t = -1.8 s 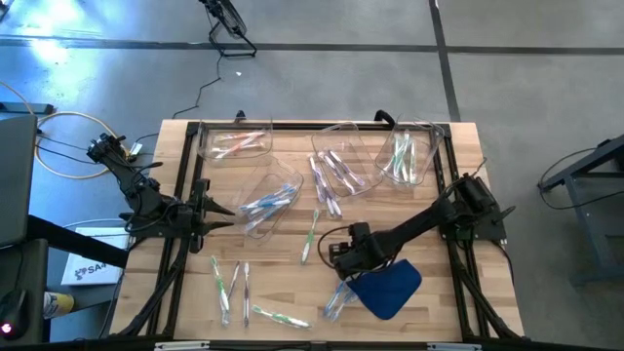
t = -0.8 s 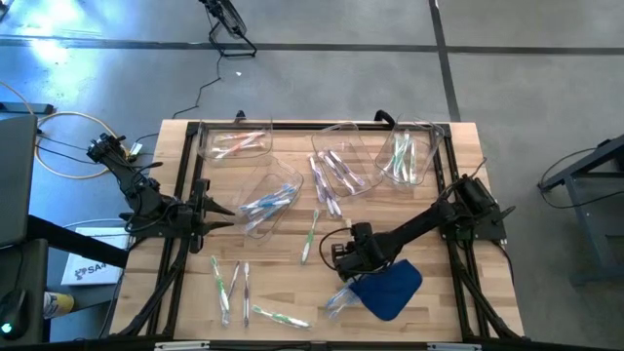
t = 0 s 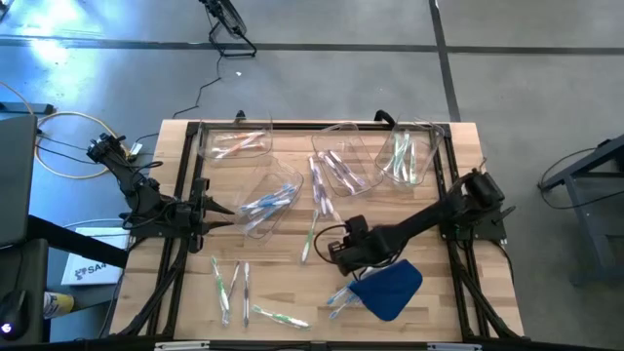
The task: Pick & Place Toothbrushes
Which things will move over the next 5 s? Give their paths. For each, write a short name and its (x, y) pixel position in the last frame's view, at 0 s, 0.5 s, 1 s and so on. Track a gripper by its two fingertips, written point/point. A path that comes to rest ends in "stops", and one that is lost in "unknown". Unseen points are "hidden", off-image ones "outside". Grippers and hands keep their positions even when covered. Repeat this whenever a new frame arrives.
wrapped orange toothbrush: (348, 241) (329, 232) (311, 224) (296, 219) (285, 217) (284, 217) (283, 210) stops
robot's left gripper: (235, 215)/(234, 224) (233, 212)/(232, 221) (231, 201)/(231, 210) (233, 208)/(232, 217) (241, 209)/(241, 213) (255, 200)/(255, 200) (270, 202)/(268, 210) (275, 191)/(272, 204) (280, 196)/(277, 209) stops
robot's right gripper: (347, 238)/(348, 237) (334, 232)/(334, 232) (309, 224)/(310, 223) (297, 215)/(297, 215) (285, 217)/(285, 217) (285, 216)/(285, 216) (284, 208)/(285, 208) stops

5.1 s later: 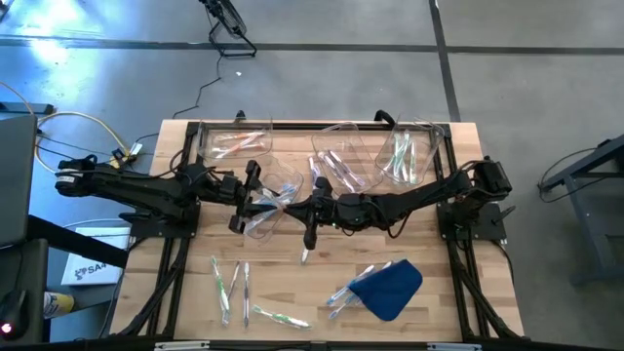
wrapped orange toothbrush: (284, 209) (283, 209) (279, 207) (266, 196) (239, 159) (232, 141) (235, 138) (237, 136) stops
robot's left gripper: (280, 197)/(277, 209) (278, 202)/(278, 203) (277, 205)/(277, 206) (264, 191)/(264, 192) (248, 140)/(248, 140) (238, 120)/(239, 121) (235, 120)/(235, 121) (238, 117)/(242, 125) (239, 118)/(243, 126) (238, 120)/(242, 128) (245, 121)/(248, 129)
robot's right gripper: (286, 207)/(286, 207) (286, 208)/(286, 208) (285, 213)/(287, 204) (304, 227)/(305, 210) (311, 226)/(312, 220) (306, 229)/(306, 229) (303, 234)/(303, 234) (301, 229)/(302, 228) stops

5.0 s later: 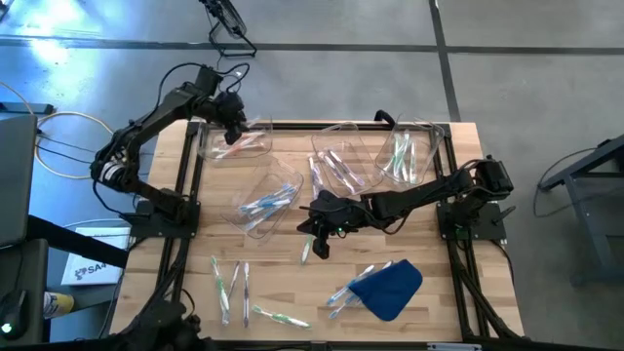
robot's left gripper: (245, 121)/(248, 129) (232, 111)/(236, 122) (225, 137)/(229, 149) (226, 152)/(229, 164) (239, 164)/(241, 176) (242, 174)/(243, 187) (242, 181)/(243, 194) (254, 196)/(254, 209) (260, 206)/(260, 219) (261, 212)/(260, 224) (262, 212)/(260, 224)

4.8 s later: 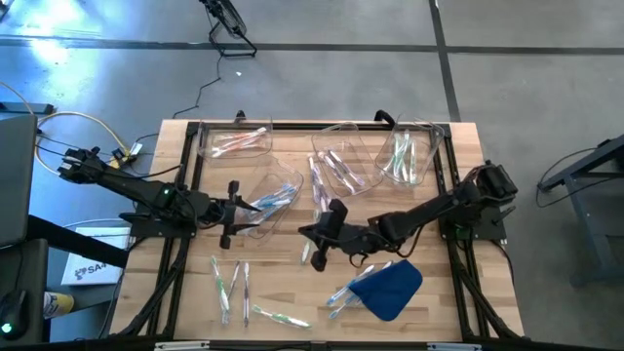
robot's left gripper: (262, 211)/(260, 224) (262, 211)/(260, 224) (262, 211)/(260, 224) (270, 213)/(269, 225) (286, 225)/(286, 237) (288, 231)/(291, 242) (299, 239)/(301, 250) (302, 236)/(304, 248) (301, 231)/(305, 242) (302, 235)/(307, 245) (313, 232)/(317, 243)
robot's right gripper: (300, 229)/(300, 229) (307, 250)/(307, 250) (310, 262)/(310, 262) (317, 260)/(317, 260) (327, 255)/(327, 255) (350, 249)/(350, 249) (356, 257)/(356, 257) (354, 261)/(354, 261) (349, 264)/(349, 264) stops

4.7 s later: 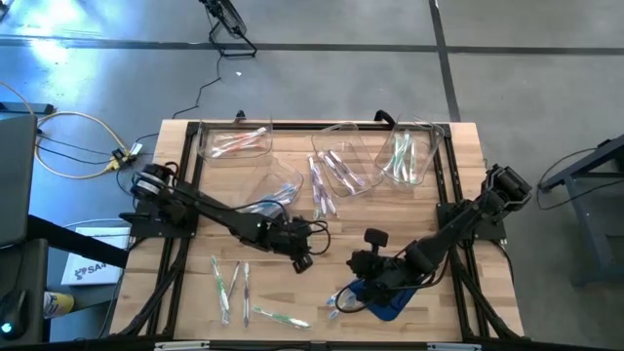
robot's left gripper: (306, 237)/(311, 247) (309, 234)/(314, 245) (307, 235)/(311, 245) (307, 236)/(312, 246) (307, 236)/(312, 247) (308, 235)/(312, 246) (305, 236)/(310, 246) (301, 238)/(306, 247) (302, 236)/(306, 246) (303, 241)/(304, 244) (318, 251)/(318, 251)
robot's right gripper: (348, 262)/(348, 262) (348, 264)/(348, 264) (349, 266)/(349, 266) (349, 266)/(349, 266) (350, 268)/(350, 268) (350, 268)/(350, 268) (350, 268)/(350, 268) (349, 269)/(349, 268) (349, 269)/(349, 269) (349, 269)/(349, 269) (353, 279)/(353, 279)

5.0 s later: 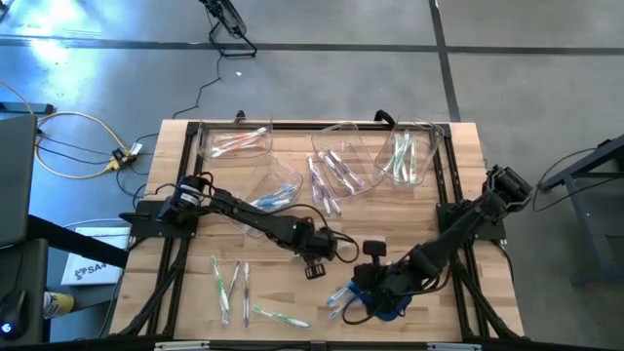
wrapped green toothbrush: (316, 242) (348, 232) (381, 222) (397, 218) (402, 218) (407, 218) (410, 216) (410, 212) stops
robot's left gripper: (318, 251)/(318, 251) (345, 253)/(345, 253) (375, 224)/(375, 224) (390, 212)/(390, 212) (394, 214)/(394, 214) (397, 213)/(397, 213) (396, 214)/(396, 214) (396, 214)/(396, 214) (389, 211)/(389, 211) (383, 217)/(383, 217) (381, 216)/(381, 216)
robot's right gripper: (353, 279)/(353, 279) (375, 279)/(375, 279) (429, 240)/(429, 239) (429, 220)/(429, 220) (424, 215)/(424, 211) (406, 228)/(406, 210) (401, 218)/(401, 214) (401, 215)/(401, 213) stops

